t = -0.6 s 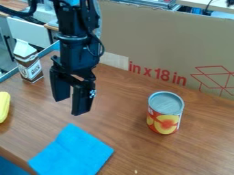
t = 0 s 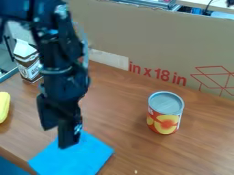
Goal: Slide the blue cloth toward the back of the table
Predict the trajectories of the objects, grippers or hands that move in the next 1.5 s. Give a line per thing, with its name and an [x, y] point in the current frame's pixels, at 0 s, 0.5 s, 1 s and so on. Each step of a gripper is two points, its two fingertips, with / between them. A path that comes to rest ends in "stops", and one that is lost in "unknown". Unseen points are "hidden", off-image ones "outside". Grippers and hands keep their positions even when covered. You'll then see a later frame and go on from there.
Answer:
blue cloth: [71, 156] [71, 156] [71, 156] [71, 127]
black robot gripper: [50, 128]/[68, 145] [61, 148]/[77, 166] [68, 157]/[83, 174] [67, 127]/[81, 140]

